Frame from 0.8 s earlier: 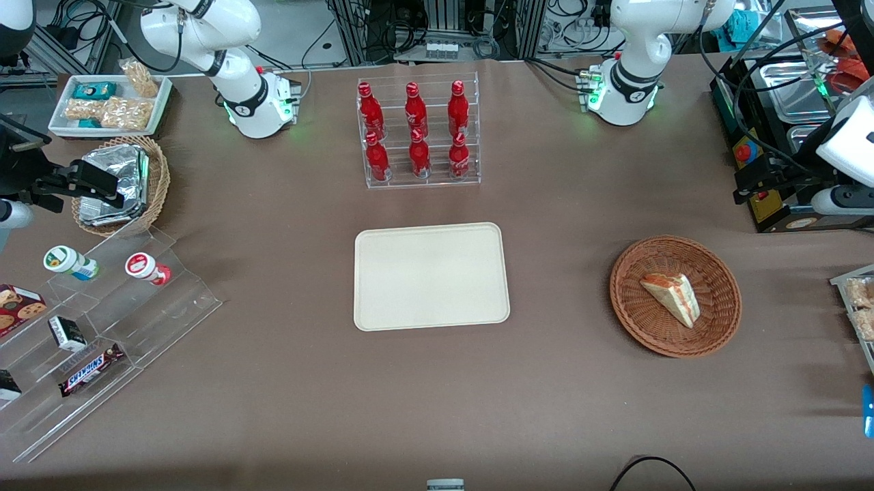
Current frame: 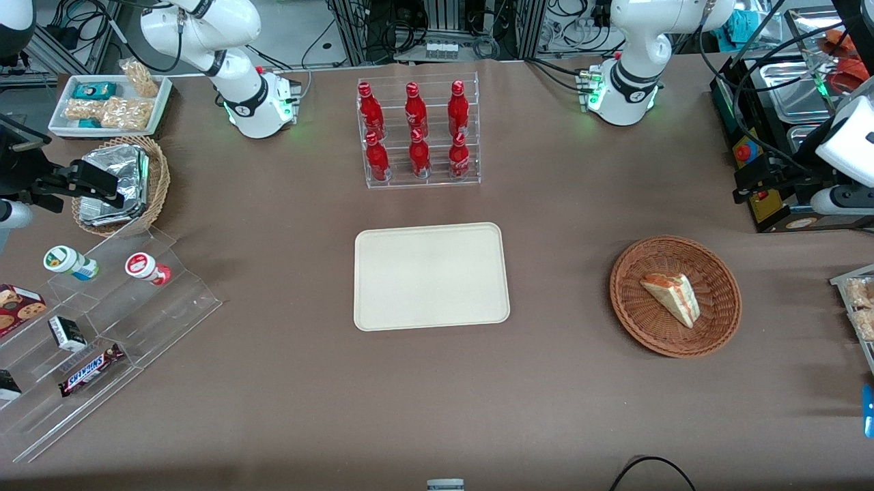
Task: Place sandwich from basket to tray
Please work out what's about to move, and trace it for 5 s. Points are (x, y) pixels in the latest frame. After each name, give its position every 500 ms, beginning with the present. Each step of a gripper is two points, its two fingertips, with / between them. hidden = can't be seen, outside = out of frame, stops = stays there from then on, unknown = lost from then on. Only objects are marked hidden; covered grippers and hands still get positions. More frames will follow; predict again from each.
wedge sandwich: (672, 297) (672, 297) (672, 297) (672, 297) (672, 297) (672, 297) (673, 294) (628, 289) (533, 293) (454, 283) (438, 275)
gripper: (737, 199)/(794, 199) (723, 203)/(777, 203) (685, 230)/(731, 229) (677, 263)/(716, 255) (680, 296)/(705, 270) (673, 306)/(688, 274) (669, 292)/(677, 276) (629, 279)/(634, 276) (532, 273)/(538, 272) (451, 263)/(457, 262) (425, 254)/(431, 253)

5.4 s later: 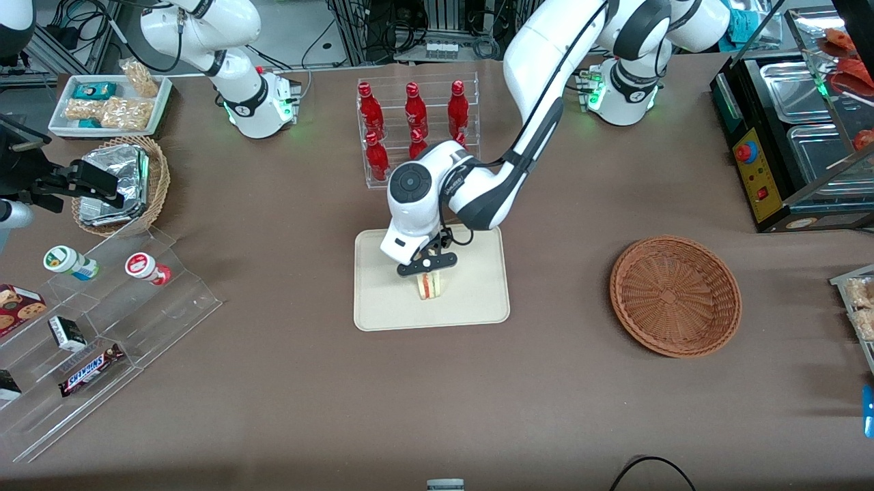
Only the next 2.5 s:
gripper: (413, 258)/(434, 253) (447, 260)/(486, 247) (542, 278)/(583, 265) (616, 246)/(663, 235) (689, 199)/(742, 200) (740, 180)/(798, 181)

